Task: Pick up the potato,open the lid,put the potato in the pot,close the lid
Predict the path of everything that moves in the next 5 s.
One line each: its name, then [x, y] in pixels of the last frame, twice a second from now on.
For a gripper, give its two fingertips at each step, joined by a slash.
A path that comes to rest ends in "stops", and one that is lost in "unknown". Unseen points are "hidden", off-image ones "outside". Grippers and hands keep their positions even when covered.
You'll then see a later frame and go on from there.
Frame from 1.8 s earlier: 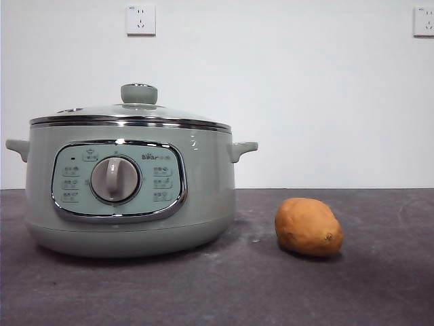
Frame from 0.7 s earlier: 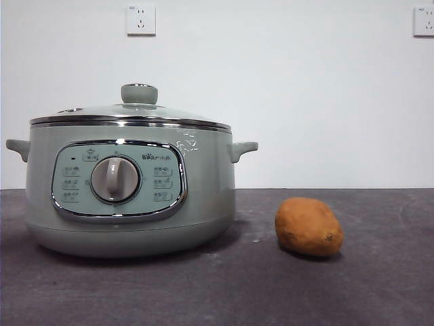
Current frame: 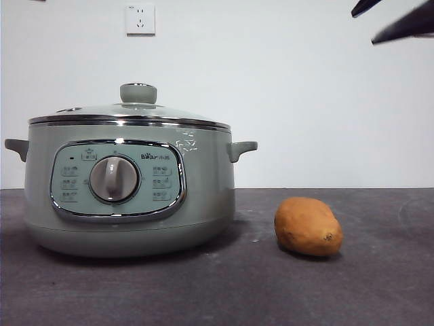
orange-brown potato: [309, 227] [309, 227] [309, 227] [313, 216] [340, 152] [385, 53] [394, 48] [347, 32] [208, 30] hidden hidden
glass pot lid with knob: [131, 111] [131, 111] [131, 111] [131, 111] [131, 111] [131, 111] [130, 108] [126, 97] hidden hidden hidden
left gripper: outside outside outside outside [62, 17]/[73, 8] [113, 64]/[149, 49] [123, 99]/[162, 97] [119, 81]/[155, 79] outside outside outside
right gripper: [353, 16]/[372, 42] [308, 66]/[356, 91] [272, 132]/[342, 151] [273, 219]/[341, 219] [301, 157]/[368, 153] [342, 59]/[420, 58] [353, 57]/[430, 56] [308, 32]/[380, 39] [177, 21]/[232, 45] [128, 142]/[180, 152] [124, 155]/[179, 163]

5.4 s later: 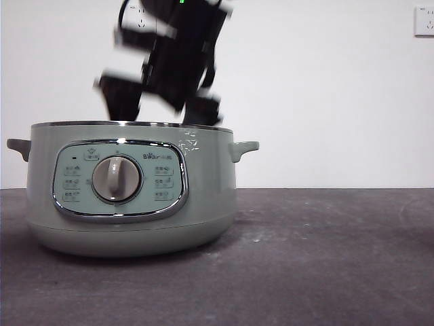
glass pot lid with knob: hidden [77, 7] [114, 88] [125, 102] [127, 107] [131, 109] stops
left gripper: outside outside [111, 70]/[148, 71] [122, 85]/[158, 86] [123, 94]/[160, 94] [126, 99]/[162, 100] [126, 102]/[163, 103] [127, 82]/[166, 78] outside [46, 33]/[50, 27] [34, 43]/[40, 37]
right gripper: [123, 149]/[183, 158] outside outside outside outside outside outside outside outside [392, 5]/[397, 13] [393, 6]/[398, 13]

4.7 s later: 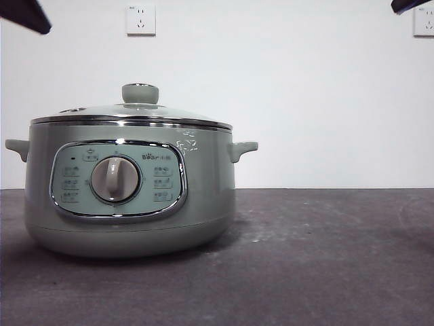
left gripper: [46, 33]/[50, 27] [27, 49]/[34, 43] outside outside outside outside outside outside outside outside outside

